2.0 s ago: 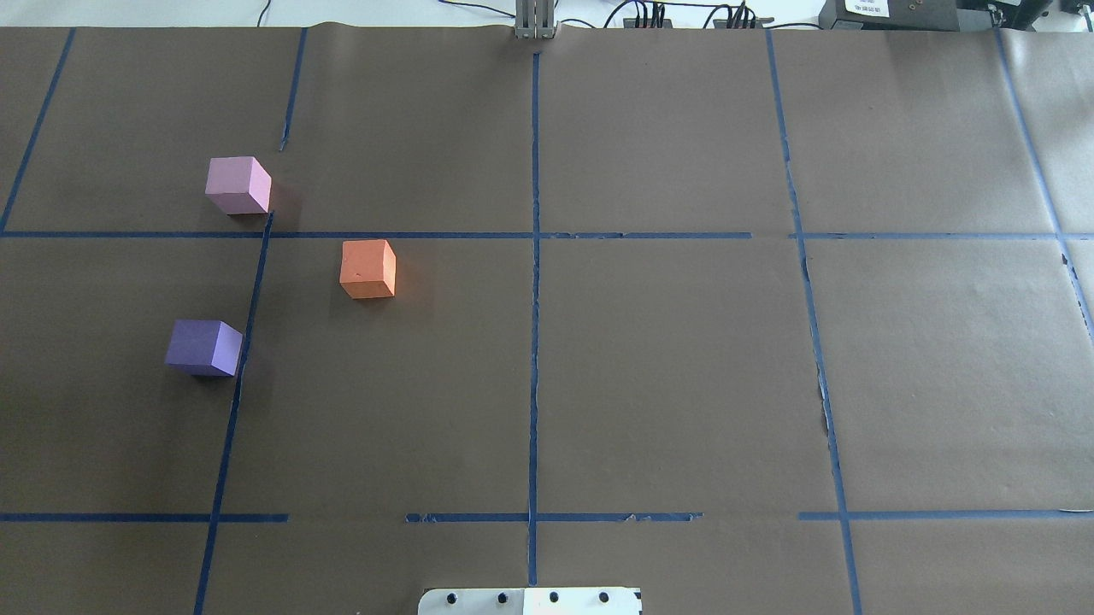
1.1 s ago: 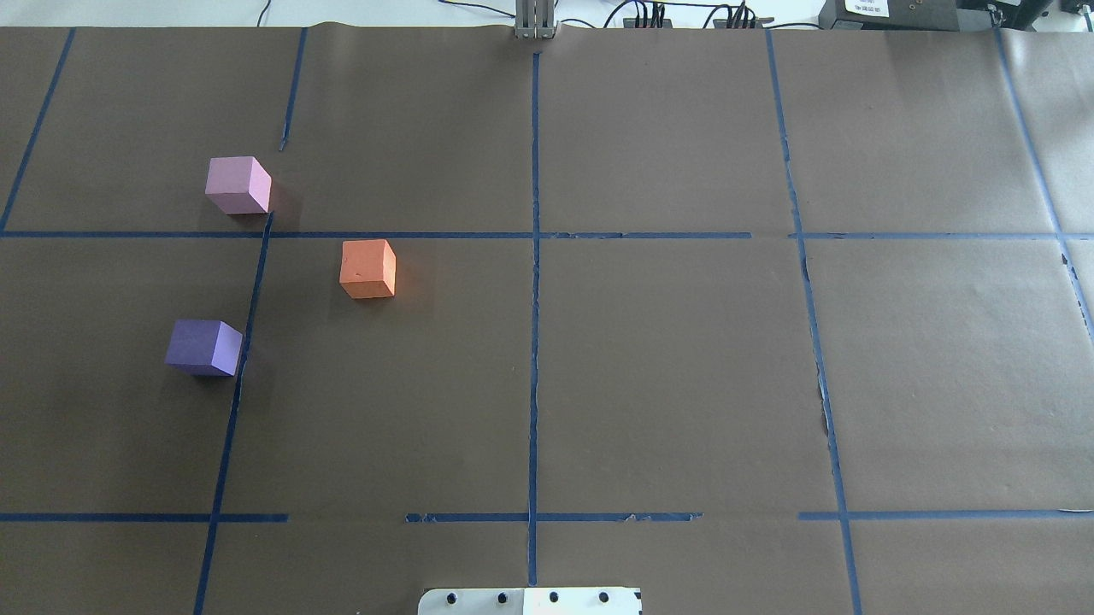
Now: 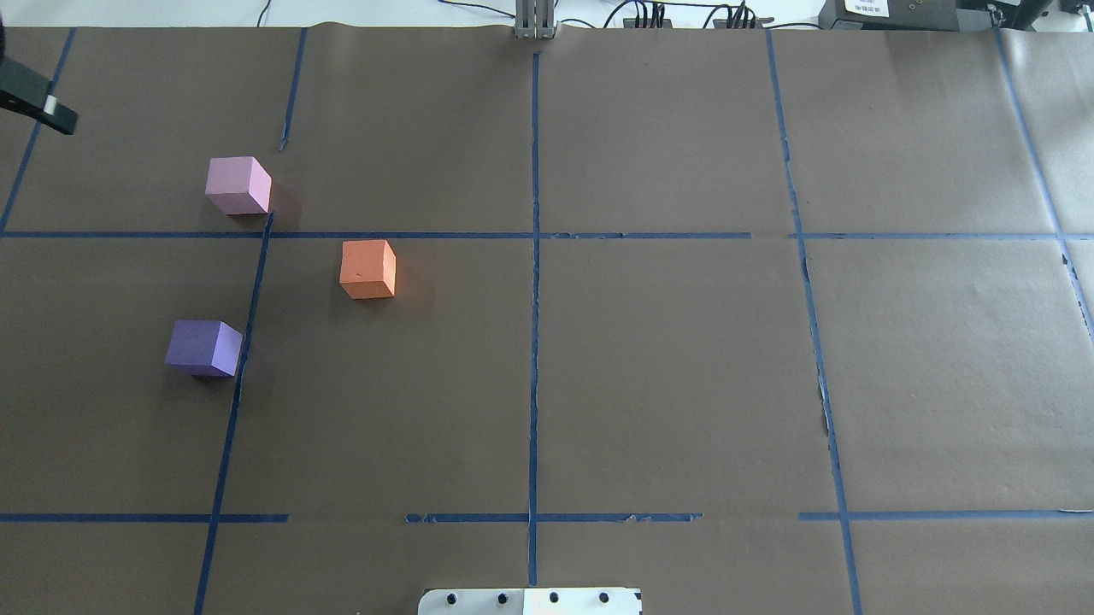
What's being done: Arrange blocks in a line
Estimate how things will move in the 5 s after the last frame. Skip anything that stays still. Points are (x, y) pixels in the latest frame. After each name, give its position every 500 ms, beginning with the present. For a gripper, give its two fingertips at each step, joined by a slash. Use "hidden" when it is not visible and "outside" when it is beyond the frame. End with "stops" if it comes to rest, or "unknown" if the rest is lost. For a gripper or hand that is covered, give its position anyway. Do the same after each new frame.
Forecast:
orange block: (367, 268) (367, 268) (367, 268) (367, 268) (367, 268) (367, 268) (367, 268) (367, 270) (348, 255) (278, 194) (242, 204)
black robot gripper: outside (227, 193)/(315, 191) (289, 232)/(371, 231) (325, 251)/(400, 253) (325, 248)/(395, 250) (326, 252)/(392, 256) (331, 258)/(393, 262) (340, 265)/(390, 266) (318, 241)/(369, 247) (242, 174)/(302, 184) (209, 184)/(264, 195)

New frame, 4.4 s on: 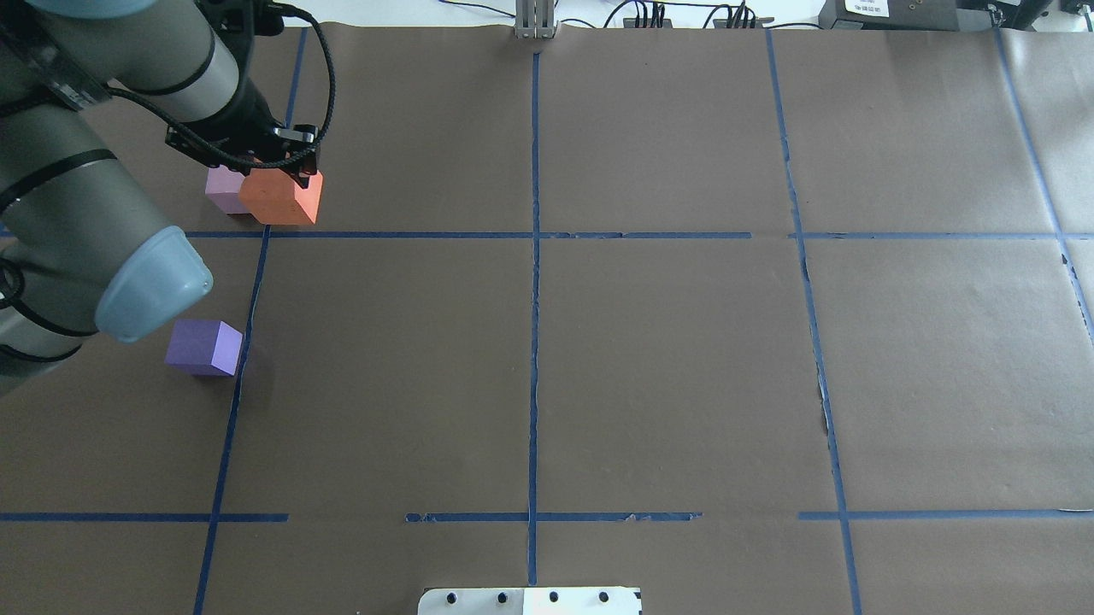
orange block: (282, 193) (246, 203) (211, 212) (195, 229) (222, 264) (232, 277) (233, 280) (234, 284) (228, 272) (220, 267) (217, 268)
black robot gripper: (246, 173)/(306, 183) (213, 183)/(269, 194) (180, 193)/(231, 204) (166, 211)/(213, 223) (193, 248)/(240, 258) (203, 262)/(249, 270) (204, 265)/(250, 274) (205, 268)/(251, 277) (199, 259)/(245, 267) (191, 253)/(237, 262) (188, 254)/(234, 263)

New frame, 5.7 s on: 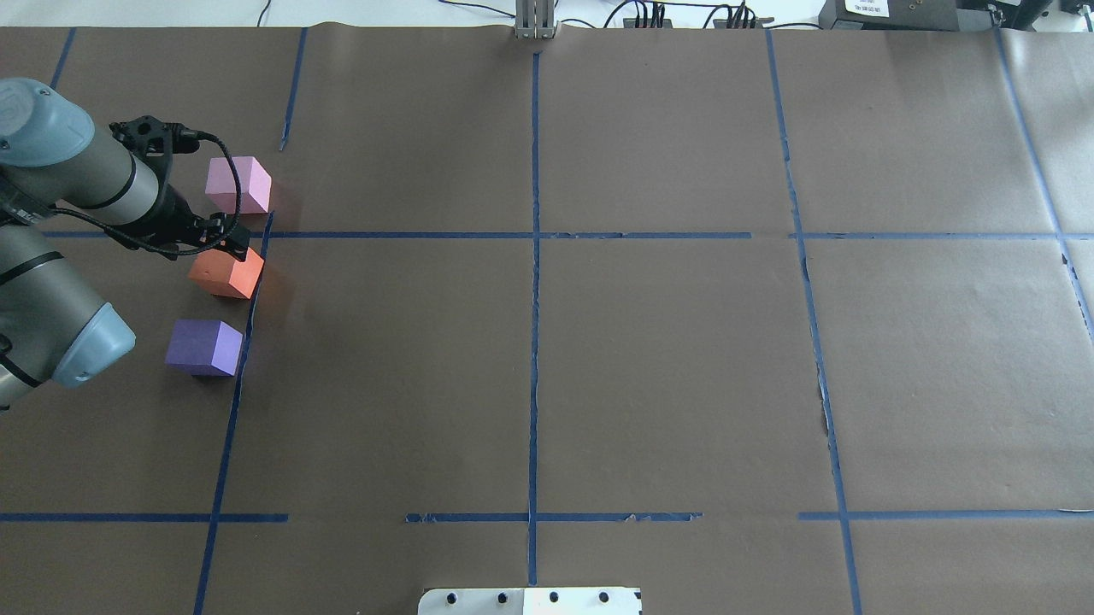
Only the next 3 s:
black robot gripper: (180, 251)/(243, 260) (161, 231)/(227, 237) outside outside outside outside outside

